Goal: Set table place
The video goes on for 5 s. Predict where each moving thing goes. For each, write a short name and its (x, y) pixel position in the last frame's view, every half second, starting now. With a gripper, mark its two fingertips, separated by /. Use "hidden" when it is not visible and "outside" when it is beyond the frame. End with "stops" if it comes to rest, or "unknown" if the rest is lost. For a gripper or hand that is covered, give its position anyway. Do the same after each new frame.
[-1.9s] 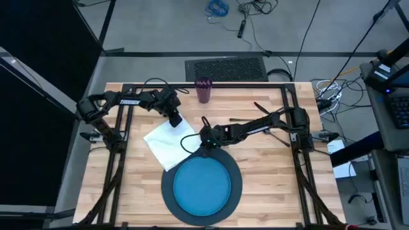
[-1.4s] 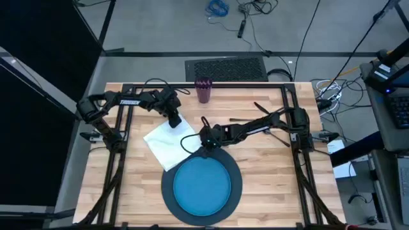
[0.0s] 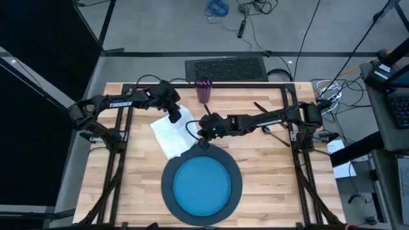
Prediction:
white napkin: (174, 132) (174, 133) (173, 137) (169, 139) (166, 142) (164, 144) (162, 145) (161, 147) stops
left gripper: (177, 111)/(179, 110) (174, 111)/(176, 110) (167, 116)/(169, 115) (163, 119)/(165, 118) (160, 123)/(162, 121) (157, 126)/(162, 123) (154, 128)/(162, 124) (152, 131)/(161, 127) (150, 134)/(159, 130) (152, 133)/(160, 129) (155, 133)/(162, 129)
right gripper: (199, 135)/(201, 136) (197, 137)/(199, 139) (192, 143)/(194, 144) (182, 150)/(184, 151) (175, 155)/(177, 157) (173, 155)/(175, 159) (175, 150)/(176, 157) (179, 145)/(180, 151) (182, 140)/(184, 145) (185, 136)/(187, 141) (186, 133)/(189, 138)

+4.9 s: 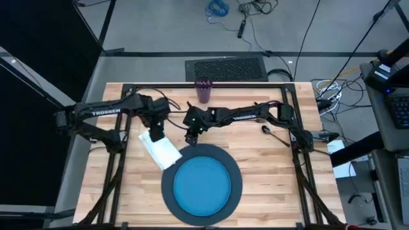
white napkin: (160, 149) (160, 149) (160, 149) (160, 149) (160, 149) (159, 148) (156, 151) (152, 163) (150, 179) (149, 184) (147, 189)
left gripper: (155, 131)/(162, 127) (155, 141)/(164, 136) (155, 151)/(166, 146) (153, 151)/(164, 145) (155, 150)/(162, 146) (158, 148)/(161, 146) (158, 150)/(160, 149) (155, 162)/(157, 161) (151, 177)/(154, 177) (147, 182)/(154, 183) (143, 187)/(153, 189)
right gripper: (185, 134)/(189, 138) (189, 132)/(192, 136) (192, 130)/(195, 134) (197, 122)/(197, 127) (201, 115)/(200, 121) (205, 113)/(203, 118) (210, 110)/(208, 116) (213, 106)/(210, 113) stops

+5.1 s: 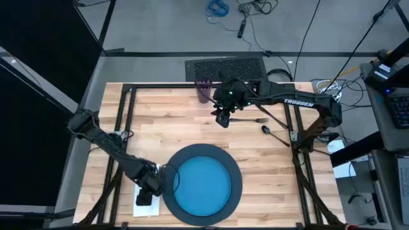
left gripper: (142, 188)/(153, 190) (156, 179)/(166, 179) (189, 141)/(194, 135) (217, 101)/(214, 93) (227, 106)/(224, 99) (236, 110)/(234, 104) (248, 113)/(246, 106) (247, 118)/(250, 114) (241, 120)/(245, 116) (238, 120)/(240, 118) (235, 118)/(237, 116)
right gripper: (213, 106)/(211, 113) (223, 107)/(221, 114) (238, 117)/(237, 124) (239, 134)/(237, 140) (241, 148)/(240, 155) (242, 165)/(245, 171) (243, 168)/(246, 175) (242, 169)/(247, 175) (241, 168)/(246, 175) (238, 159)/(241, 167) (237, 158)/(240, 165)

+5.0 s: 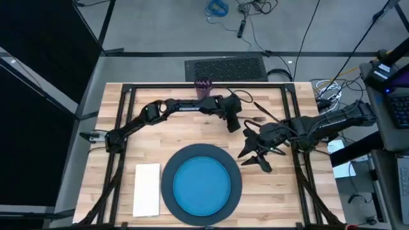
metal fork: (247, 118) (235, 123) (226, 123) (226, 123) (226, 123) (226, 123) (226, 124) (224, 123) (217, 124) (208, 119) (191, 122)
left gripper: (235, 118)/(237, 116) (224, 124)/(228, 121) (223, 125)/(229, 121) (222, 125)/(226, 120) (221, 125)/(225, 120) (220, 125)/(224, 121) (221, 125)/(223, 122) (221, 124)/(222, 121) (215, 125)/(216, 122) (207, 120)/(207, 118) (190, 123)/(189, 121)

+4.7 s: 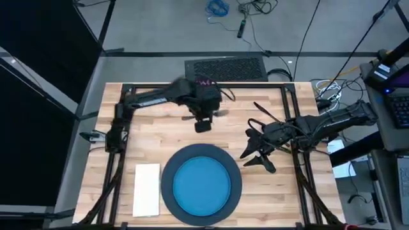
metal fork: (205, 116) (181, 126) (156, 137) (148, 160) (152, 176) (154, 180) (155, 182) (149, 188) stops
left gripper: (204, 117)/(204, 114) (180, 128)/(179, 126) (157, 138)/(154, 137) (149, 161)/(147, 161) (153, 177)/(151, 177) (155, 182)/(152, 181) (156, 183)/(153, 183) (150, 188)/(148, 188) stops

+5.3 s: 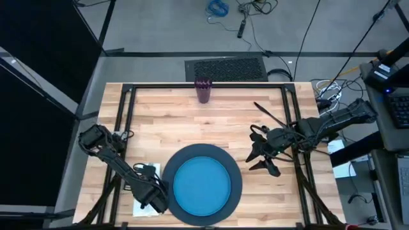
left gripper: (148, 187)/(146, 187) (150, 187)/(148, 187) (152, 187)/(149, 187) (154, 186)/(147, 185) (161, 173)/(149, 170) (182, 150)/(170, 147) (180, 125)/(174, 122) (174, 122)/(169, 119) (171, 125)/(167, 121) (201, 131)/(198, 127) (203, 127)/(202, 122)
right gripper: (245, 162)/(249, 169) (245, 162)/(249, 169) (245, 162)/(249, 169) (245, 162)/(249, 169) (244, 161)/(248, 169) (239, 133)/(238, 142) (238, 116)/(236, 123) (246, 109)/(247, 117) (255, 103)/(261, 115) (255, 103)/(265, 115) (255, 103)/(265, 115)

